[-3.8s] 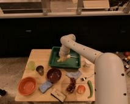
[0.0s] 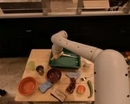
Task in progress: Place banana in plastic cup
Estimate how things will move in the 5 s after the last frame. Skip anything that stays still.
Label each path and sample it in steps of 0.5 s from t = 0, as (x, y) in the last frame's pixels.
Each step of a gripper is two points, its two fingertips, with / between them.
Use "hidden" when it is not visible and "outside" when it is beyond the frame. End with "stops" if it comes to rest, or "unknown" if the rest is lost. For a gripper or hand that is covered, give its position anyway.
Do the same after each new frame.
yellow banana: (56, 57) (55, 57) (54, 57) (53, 57) (51, 56) (51, 56) (50, 55) (50, 55) (49, 54) (49, 53) (49, 52)
robot's right gripper: (55, 58)/(54, 57) (54, 58)/(53, 57) (53, 59)/(51, 57) (51, 58)/(50, 57) (52, 58)/(51, 57) (50, 57)/(49, 56) (48, 56)/(47, 55) (48, 56)/(47, 55) (47, 54)/(46, 53) (46, 54)/(45, 53) (48, 53)/(47, 52)

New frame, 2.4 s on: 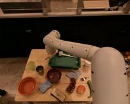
yellow banana: (51, 56) (50, 55) (50, 55) (50, 54) (49, 53) (49, 53) (48, 52) (48, 51) (50, 50) (50, 51) (45, 53)
robot's right gripper: (50, 57)/(49, 56) (49, 56)/(48, 55) (48, 56)/(47, 55) (47, 54)/(46, 53) (47, 54)/(46, 53) (48, 53)/(47, 52) (47, 52)/(46, 51) (48, 52)/(47, 51) (50, 51)/(49, 50) (51, 52)/(50, 51) (43, 54)/(42, 53)

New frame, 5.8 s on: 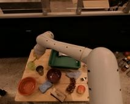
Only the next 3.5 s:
yellow banana: (37, 57) (33, 60) (31, 62) (30, 63) stops
robot's right gripper: (36, 59)/(34, 58) (32, 61)/(31, 61) (31, 64)/(29, 63) (29, 65)/(28, 65) (29, 66)/(27, 66) (30, 67)/(25, 65) (34, 67)/(22, 63) (34, 67)/(22, 63)

